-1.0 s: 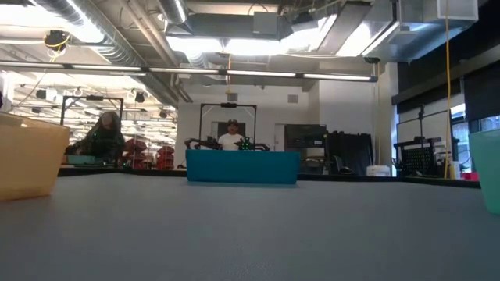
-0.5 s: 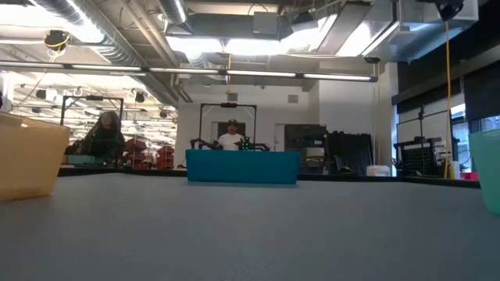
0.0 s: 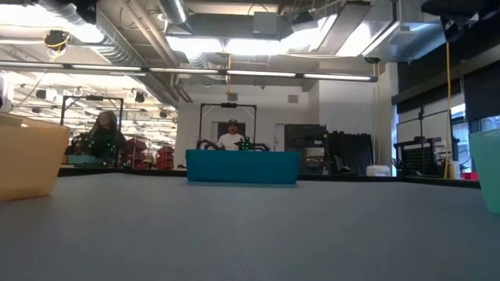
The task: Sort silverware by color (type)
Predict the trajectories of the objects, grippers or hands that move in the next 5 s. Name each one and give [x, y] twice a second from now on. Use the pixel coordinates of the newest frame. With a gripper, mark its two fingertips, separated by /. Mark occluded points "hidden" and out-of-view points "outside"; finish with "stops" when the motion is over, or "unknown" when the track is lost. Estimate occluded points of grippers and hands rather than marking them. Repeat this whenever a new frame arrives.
robot's left gripper: outside [121, 7]/[121, 7] [125, 22]/[125, 22] [128, 34]/[128, 34] [129, 38]/[129, 38] [130, 40]/[130, 40] [130, 67]/[130, 67] stops
robot's right gripper: [420, 7]/[420, 7] [415, 21]/[415, 21] [410, 32]/[410, 32] [405, 43]/[405, 43] [400, 59]/[400, 59] [390, 84]/[390, 84] [389, 94]/[389, 94] stops

